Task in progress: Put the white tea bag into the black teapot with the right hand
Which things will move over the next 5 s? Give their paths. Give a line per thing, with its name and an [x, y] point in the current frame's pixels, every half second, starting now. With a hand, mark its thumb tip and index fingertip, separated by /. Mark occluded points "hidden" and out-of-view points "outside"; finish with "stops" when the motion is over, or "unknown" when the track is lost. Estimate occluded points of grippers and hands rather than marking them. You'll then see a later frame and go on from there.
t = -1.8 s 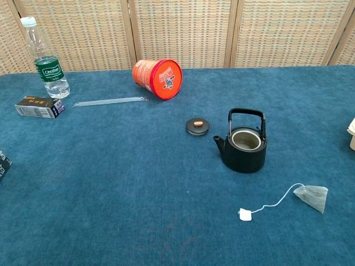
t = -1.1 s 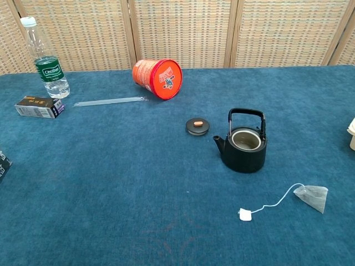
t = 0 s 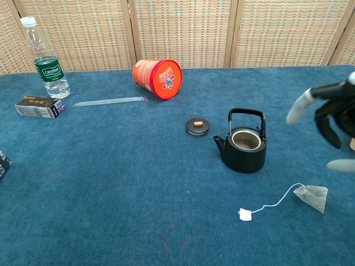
five-fingered robot hand: [328, 165]/[289, 121] [301, 188]/[268, 152] [278, 207]/[251, 180] [263, 216]/[242, 194] [261, 221]/[244, 201] [259, 223]/[245, 205] [258, 224]/[243, 206] [256, 224]/[243, 207] [255, 223]/[242, 207] stops

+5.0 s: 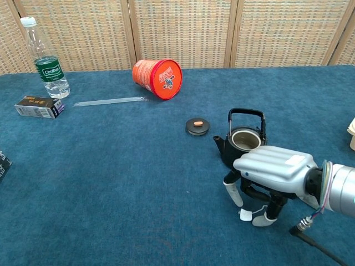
white tea bag: [311, 198] [311, 198] [311, 198] [311, 198] [311, 198] [285, 187] [252, 167] [242, 149] [255, 136] [252, 131] [245, 139]
five-fingered robot hand: [254, 222]/[241, 206] [251, 219]/[240, 203] [239, 205]/[237, 205] [239, 203]/[238, 203] [242, 181]/[240, 181] [252, 136]/[249, 137] [259, 98]/[256, 98] [263, 73]/[260, 74] [270, 59]/[267, 60] [271, 66]/[268, 65] [257, 100]/[255, 101]

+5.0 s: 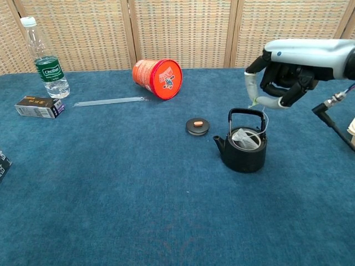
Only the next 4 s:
white tea bag: [245, 139] [245, 140] [244, 142] [243, 143] stops
five-fingered robot hand: [257, 100]/[255, 101] [254, 130]/[250, 130] [252, 145]/[240, 146] [261, 135]/[234, 140] [273, 127]/[243, 135] [270, 132]/[242, 139] [264, 140]/[237, 145] [267, 131]/[239, 137] [277, 108]/[246, 112]

